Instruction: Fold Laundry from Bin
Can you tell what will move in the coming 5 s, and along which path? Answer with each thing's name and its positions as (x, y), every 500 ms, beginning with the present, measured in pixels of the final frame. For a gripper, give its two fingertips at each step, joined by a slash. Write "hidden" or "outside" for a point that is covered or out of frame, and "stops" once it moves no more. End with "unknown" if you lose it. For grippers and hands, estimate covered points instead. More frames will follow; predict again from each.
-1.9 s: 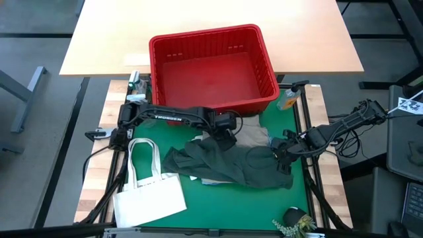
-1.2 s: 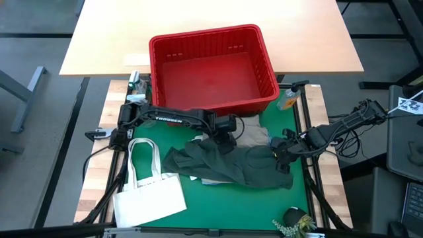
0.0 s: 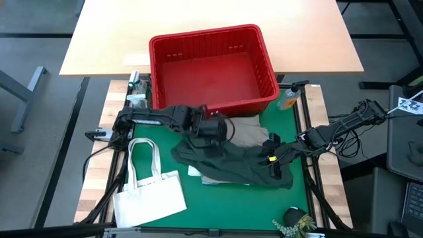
robot's left gripper: (217, 131)/(217, 131) (204, 164)/(204, 164) (187, 183)/(187, 183) (189, 198)/(189, 198) (189, 193)/(191, 198) (190, 178)/(192, 182) (171, 153)/(173, 157) (185, 149)/(187, 151) (199, 150)/(201, 153) (200, 144)/(202, 147) (198, 145)/(202, 151)

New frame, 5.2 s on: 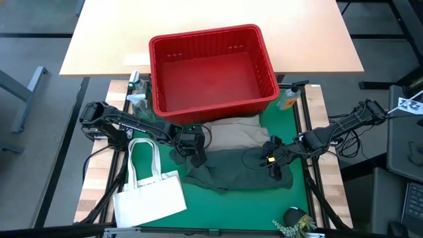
robot's left gripper: (198, 149)/(201, 153) (195, 151)/(196, 151) (195, 152)/(195, 152) (182, 153)/(182, 153) (169, 152)/(170, 153) (168, 149)/(172, 152) (155, 144)/(161, 149) (164, 155)/(169, 160) (187, 178)/(189, 185) (191, 184)/(192, 192) (192, 183)/(192, 189)
robot's right gripper: (260, 165)/(260, 159) (256, 162)/(257, 155) (255, 154)/(257, 147) (258, 150)/(259, 149) (260, 149)/(260, 148) (260, 150)/(260, 149) (259, 153)/(261, 146) (264, 158)/(266, 150) (265, 155)/(267, 146) (259, 162)/(260, 153) (259, 162)/(260, 153)

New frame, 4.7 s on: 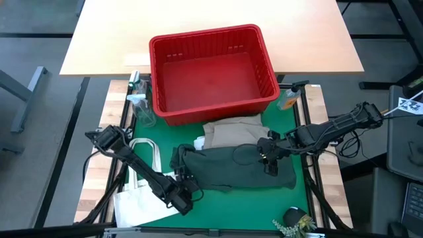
robot's left gripper: (192, 181)/(193, 189) (192, 184)/(192, 186) (193, 179)/(193, 179) (192, 160)/(192, 160) (190, 153)/(190, 154) (188, 146)/(191, 150) (186, 140)/(191, 145) (190, 146)/(194, 150) (202, 151)/(205, 155) (207, 153)/(210, 158) (208, 152)/(210, 157)
robot's right gripper: (259, 162)/(260, 153) (259, 162)/(260, 153) (259, 162)/(260, 153) (258, 162)/(259, 154) (260, 164)/(260, 156) (265, 161)/(266, 153) (268, 165)/(268, 156) (277, 169)/(278, 160) (284, 181)/(284, 172) (289, 187)/(289, 178) (287, 185)/(288, 176)

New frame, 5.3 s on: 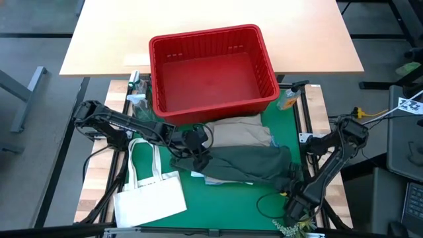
dark green garment: (233, 164) (233, 164) (233, 164) (234, 163) (234, 162) (231, 161) (222, 160) (213, 160) (207, 160) stops
robot's left gripper: (210, 153)/(212, 158) (210, 159)/(212, 164) (210, 165)/(212, 171) (215, 171)/(217, 176) (216, 165)/(218, 171) (215, 165)/(218, 170) (200, 162)/(202, 166) (181, 164)/(182, 166) (178, 168)/(179, 170) stops
robot's right gripper: (287, 186)/(288, 177) (285, 185)/(287, 177) (286, 181)/(286, 180) (290, 176)/(290, 175) (279, 168)/(279, 168) (256, 150)/(256, 149) (222, 154)/(222, 154) (197, 161)/(197, 161) (191, 164)/(191, 164) (190, 158)/(190, 157) (191, 156)/(190, 149)

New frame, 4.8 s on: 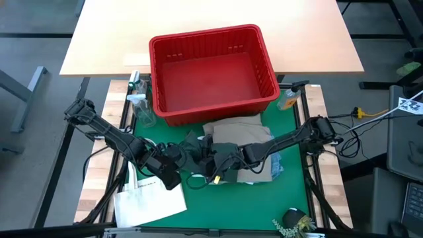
robot's left gripper: (179, 168)/(179, 170) (180, 180)/(181, 182) (191, 161)/(192, 163) (193, 155)/(194, 156) (192, 154)/(192, 155) (190, 156)/(193, 160) (192, 157)/(194, 159) (183, 156)/(183, 156) (177, 158)/(178, 158) (174, 154)/(177, 157) (181, 145)/(184, 149)
robot's right gripper: (191, 158)/(190, 152) (191, 154)/(191, 146) (204, 154)/(205, 146) (219, 165)/(219, 157) (220, 168)/(219, 159) (219, 168)/(219, 159) (220, 168)/(219, 159) (228, 167)/(227, 159) stops

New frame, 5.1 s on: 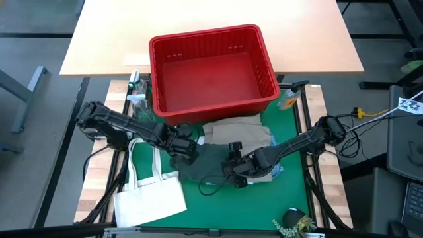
dark green garment: (205, 163) (205, 163) (205, 163) (205, 163) (205, 163) (205, 163) (205, 163) (205, 162) (207, 160) (212, 153) (224, 152)
robot's left gripper: (184, 144)/(187, 147) (184, 143)/(187, 146) (185, 143)/(187, 145) (190, 148)/(191, 150) (198, 150)/(199, 152) (198, 150)/(200, 152) (200, 153)/(201, 155) (200, 156)/(201, 158) stops
robot's right gripper: (228, 167)/(227, 160) (230, 165)/(230, 157) (255, 152)/(256, 144) (265, 148)/(269, 142) (253, 157)/(256, 152) (243, 163)/(248, 156) (232, 164)/(238, 157) (228, 164)/(232, 161) (226, 159)/(226, 158) (234, 148)/(234, 148) (255, 146)/(256, 146)

